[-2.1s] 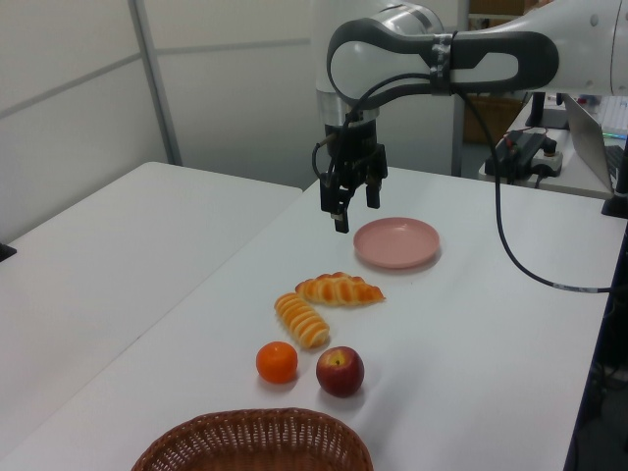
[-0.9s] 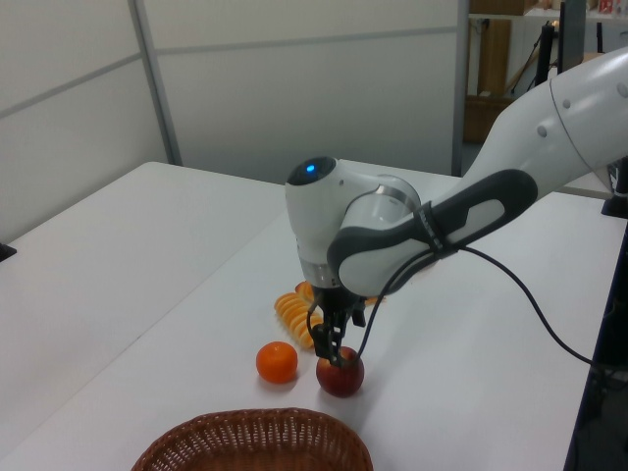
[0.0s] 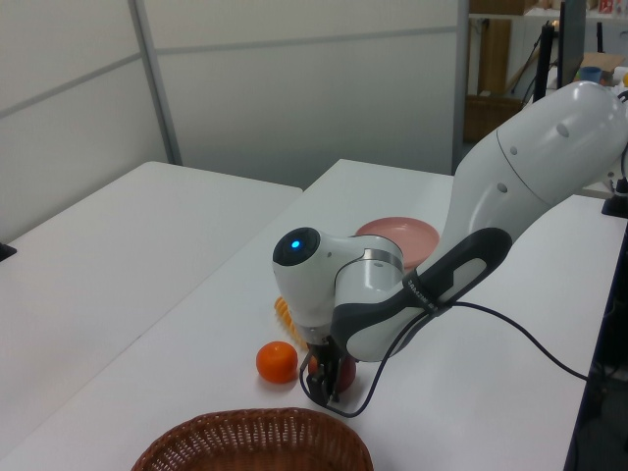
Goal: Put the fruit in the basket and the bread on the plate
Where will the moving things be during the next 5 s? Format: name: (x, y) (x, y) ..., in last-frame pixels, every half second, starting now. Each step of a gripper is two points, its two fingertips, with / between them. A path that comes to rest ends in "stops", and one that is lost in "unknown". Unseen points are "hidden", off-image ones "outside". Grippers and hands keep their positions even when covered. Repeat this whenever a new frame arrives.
red apple: (332, 370) (317, 355) (289, 387) (287, 443) (251, 468) (273, 469) hidden (277, 469) hidden hidden hidden
striped bread roll: (301, 320) (301, 320) (301, 320) (301, 320) (301, 320) (301, 320) (301, 320) (301, 320) (298, 310) (322, 266) (388, 220)
gripper: (354, 362)/(335, 398) (340, 348)/(318, 383) (312, 371)/(289, 415) (319, 414)/(294, 467) (320, 349)/(288, 392) (328, 287)/(289, 310) (326, 303)/(283, 314) (330, 317)/(290, 331) (312, 314)/(287, 323) (320, 260)/(306, 263) (395, 221)/(382, 224)

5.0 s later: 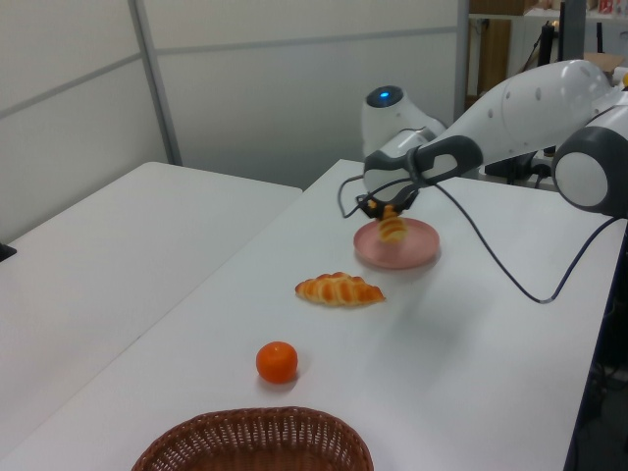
striped bread roll: (388, 220) (406, 230) (409, 238) (408, 238) (408, 238) (408, 238) (408, 238) hidden hidden hidden (408, 238)
orange: (277, 362) (277, 362) (277, 362) (277, 362) (277, 362) (277, 362) (277, 362) (276, 363) (265, 348) (244, 353) (229, 407)
gripper: (395, 221)/(382, 224) (414, 229)/(402, 233) (425, 225)/(397, 236) (416, 215)/(383, 230) (346, 242)/(313, 264) (309, 302)/(276, 332) (305, 333)/(274, 366) (296, 351)/(265, 384) (287, 356)/(260, 383) (265, 337)/(235, 364) (243, 397)/(211, 431)

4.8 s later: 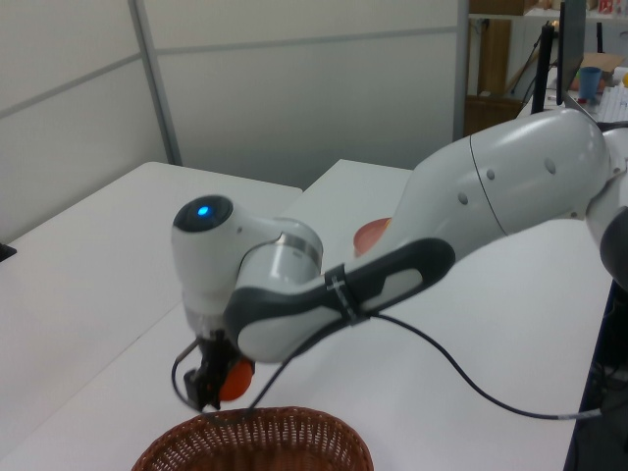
orange: (229, 378) (229, 446) (227, 454) stops
golden croissant: hidden (339, 289) (339, 289) (339, 289) (339, 289) (339, 289) (342, 288) (342, 285) (341, 252) (357, 218) (386, 232)
gripper: (249, 369)/(218, 400) (246, 419)/(209, 460) (260, 376)/(220, 416) (324, 262)/(311, 296) (351, 262)/(347, 295) (344, 282)/(331, 313) (355, 264)/(341, 293) (350, 280)/(343, 294) (340, 272)/(337, 276) (369, 215)/(365, 218) (392, 232)/(388, 236)

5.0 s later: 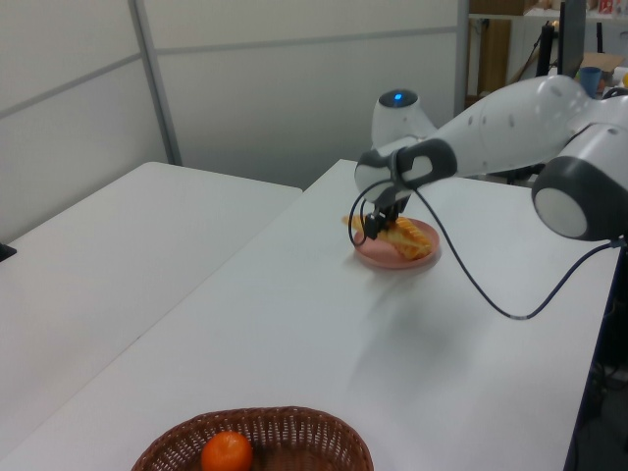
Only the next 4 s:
gripper: (391, 229)/(387, 233) (402, 226)/(386, 242) (388, 210)/(364, 230) (380, 222)/(354, 246) (385, 201)/(356, 224) (385, 197)/(356, 220) (387, 196)/(358, 218) stops

